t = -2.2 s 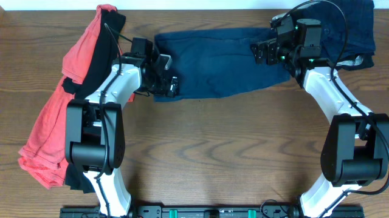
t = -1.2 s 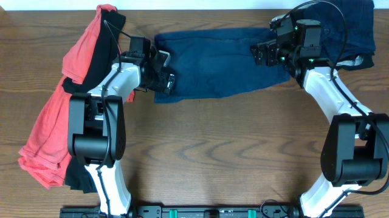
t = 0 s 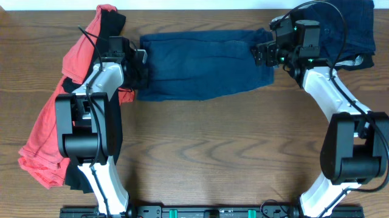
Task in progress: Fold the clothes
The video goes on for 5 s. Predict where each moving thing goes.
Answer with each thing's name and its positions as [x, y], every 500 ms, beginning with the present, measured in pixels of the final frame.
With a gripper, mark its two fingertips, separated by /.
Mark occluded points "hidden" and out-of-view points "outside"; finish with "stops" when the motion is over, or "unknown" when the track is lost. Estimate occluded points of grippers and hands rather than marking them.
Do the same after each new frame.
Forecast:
navy blue shorts: [205, 65] [205, 65] [205, 65] [205, 65] [206, 65] [208, 67] [210, 68] [210, 69] [216, 70] [221, 71] [221, 71]
robot's left gripper: [144, 82]/[144, 82] [144, 82]/[144, 82] [144, 82]/[144, 82] [144, 82]/[144, 82] [144, 82]/[144, 82] [152, 86]/[153, 86] [161, 87]/[161, 87] stops
robot's right gripper: [251, 49]/[276, 42] [267, 53]/[291, 51] [263, 60]/[284, 60] [261, 60]/[273, 60] [267, 61]/[267, 61] [281, 50]/[281, 50] [249, 49]/[249, 49] [223, 54]/[223, 54] [266, 61]/[269, 61] [274, 67]/[299, 67] [270, 71]/[293, 72]

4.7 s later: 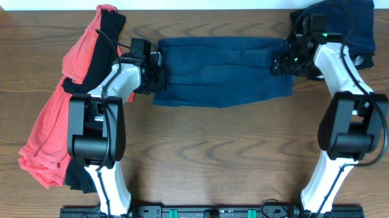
navy blue shorts: [221, 71] [221, 71] [218, 71] [219, 70] [220, 69] [221, 68] [209, 67] [210, 64] [229, 62] [234, 64] [229, 63]
robot's left gripper: [161, 85]/[161, 85] [161, 85]/[161, 85] [160, 85]/[161, 85] [160, 85]/[161, 85] [171, 84]/[171, 84] [175, 84]/[175, 84] [174, 84]/[175, 84] [167, 89]/[168, 89] [162, 82]/[164, 82] [160, 78]/[173, 77] [173, 79]/[174, 79]
robot's right gripper: [271, 72]/[296, 73] [268, 71]/[289, 71] [267, 69]/[271, 69] [266, 70]/[266, 70] [283, 53]/[283, 53] [245, 49]/[245, 49] [203, 48]/[204, 48] [229, 40]/[229, 40] [270, 37]/[271, 37] [274, 38]/[274, 38] [266, 37]/[266, 37]

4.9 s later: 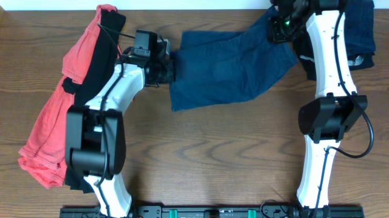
navy blue shorts: [233, 64] [216, 62] [199, 62] [194, 62] [186, 64] [181, 67] [180, 69] [180, 69] [182, 69] [199, 54] [210, 45]
robot's left gripper: [172, 74]/[173, 74] [174, 82]/[174, 82] [174, 82]/[174, 82] [163, 83]/[170, 82] [132, 67]/[146, 63] [96, 69]/[110, 62] stops
robot's right gripper: [269, 38]/[270, 38] [238, 34]/[238, 34] [194, 46]/[194, 46] [188, 48]/[188, 48] [186, 48]/[186, 48] [159, 66]/[175, 56] [169, 65]/[184, 56] [187, 80]/[197, 73] [192, 91]/[202, 83] [216, 68]/[232, 58] [224, 47]/[249, 42]

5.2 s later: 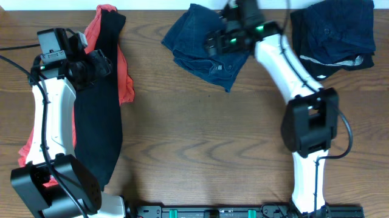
navy blue shorts: [210, 45] [210, 45] [222, 47] [250, 39] [250, 39] [250, 39] [250, 39] [250, 32] [247, 31] [244, 37] [250, 36]
robot's right gripper: [200, 48]/[225, 46] [187, 78]/[210, 72] [215, 76]/[239, 71] [232, 58]/[257, 55] [236, 40]/[258, 58] [242, 52]/[255, 74] [242, 47]/[253, 69] [243, 39]/[250, 53] [246, 45]/[247, 46] [252, 60]/[252, 60] [260, 39]/[260, 39]

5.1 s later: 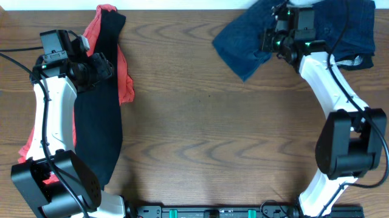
navy blue shorts: [252, 36] [280, 22] [334, 15] [336, 15] [336, 19] [339, 28] stops
robot's right gripper: [262, 34]/[262, 34] [299, 12]/[300, 12] outside [350, 1]/[350, 2] [344, 14]/[350, 21] [321, 45]/[334, 58] [342, 18]/[368, 27] outside outside [327, 2]/[356, 4] [319, 13]/[346, 17]

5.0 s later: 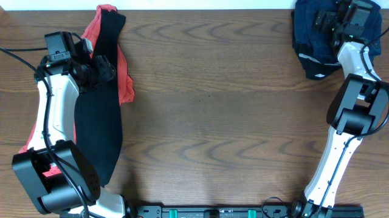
robot's right gripper: [319, 13]/[346, 17] [331, 2]/[358, 7] [335, 3]/[361, 9] [330, 10]/[354, 18] outside outside [200, 21]/[218, 22] [216, 42]/[246, 32] [236, 64]/[267, 52] [249, 104]/[278, 94] [255, 127]/[283, 116]

